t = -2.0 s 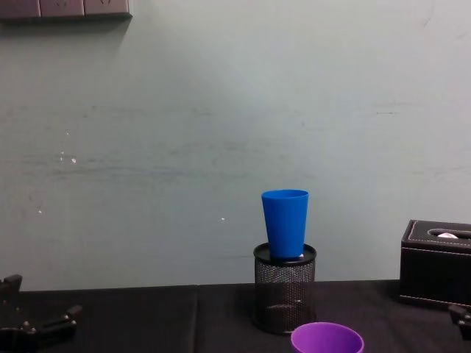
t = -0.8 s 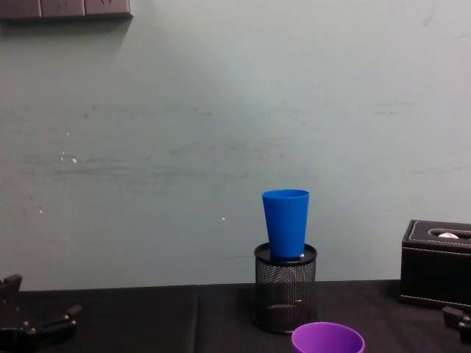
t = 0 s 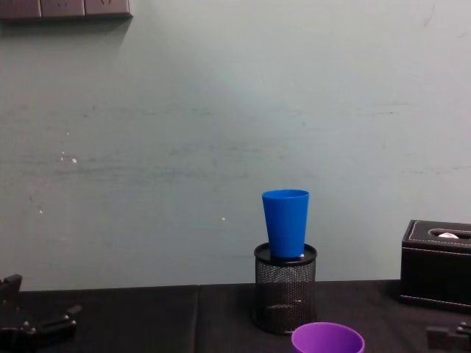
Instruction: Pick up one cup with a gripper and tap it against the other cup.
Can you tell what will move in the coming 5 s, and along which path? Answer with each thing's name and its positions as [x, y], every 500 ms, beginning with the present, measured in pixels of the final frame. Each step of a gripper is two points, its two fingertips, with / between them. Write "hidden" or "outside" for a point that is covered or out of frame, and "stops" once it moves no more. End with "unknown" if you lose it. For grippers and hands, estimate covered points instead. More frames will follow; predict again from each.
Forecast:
purple plastic cup: [325, 352] [325, 352] [325, 352] [325, 352] [325, 352] [325, 352] [325, 352] [325, 352] [325, 352] [325, 352] [321, 328]
robot's right gripper: outside/[423, 340] outside/[382, 345] outside/[346, 341] outside/[329, 336] outside/[327, 338] outside/[326, 340] outside/[326, 340] outside/[326, 340] outside/[326, 340] outside/[326, 340] outside/[321, 331]

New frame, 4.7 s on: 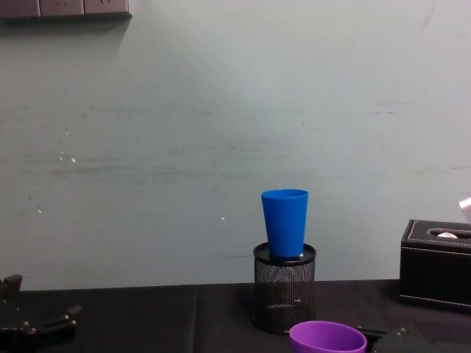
purple plastic cup: [325, 352] [318, 312] [311, 271] [308, 257] [306, 246] [306, 246] [306, 246] [306, 246] [306, 247] [300, 235] [289, 229]
robot's right gripper: outside/[326, 340] [298, 335]/[318, 308] [290, 250]/[308, 231] [286, 233]/[303, 215] [286, 232]/[304, 214] [286, 233]/[304, 214] [286, 232]/[304, 214] [286, 232]/[304, 214] [286, 233]/[304, 215] [277, 222]/[299, 207] [269, 216]/[293, 205]

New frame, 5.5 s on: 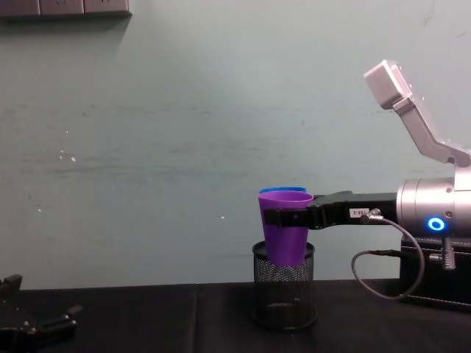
purple plastic cup: [286, 227] [284, 225] [283, 224] [283, 224] [283, 224] [283, 224] [285, 224] [293, 229] [311, 258] [316, 281] [314, 285]
robot's right gripper: [267, 215]/[291, 205] [264, 212]/[288, 202] [265, 212]/[288, 202] [265, 213]/[289, 203] [265, 213]/[289, 203] [265, 213]/[289, 203] [265, 212]/[288, 202] [277, 217]/[297, 204] [295, 256]/[312, 236] [297, 271]/[312, 249] [295, 274]/[310, 251]

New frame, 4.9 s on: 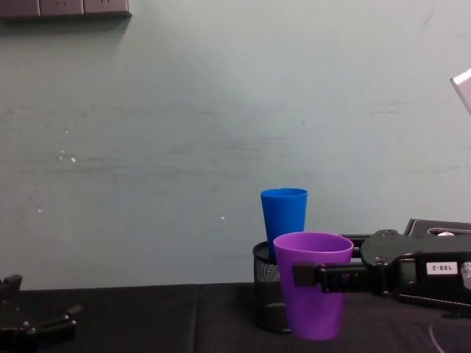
purple plastic cup: [313, 285] [314, 285] [314, 285] [314, 285] [314, 291] [314, 317] [315, 345] [316, 352] stops
robot's right gripper: [295, 274]/[310, 251] [295, 274]/[310, 251] [296, 274]/[311, 251] [296, 274]/[311, 251] [295, 275]/[309, 251] [296, 322]/[310, 290] outside/[312, 324] outside/[313, 331] stops

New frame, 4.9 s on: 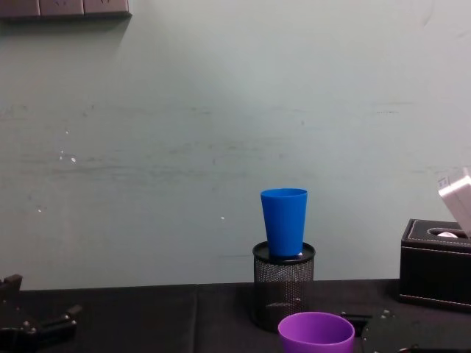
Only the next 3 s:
robot's right gripper: outside/[313, 329] outside/[314, 327] outside/[316, 315] [329, 259]/[372, 230] [360, 283]/[408, 254] stops

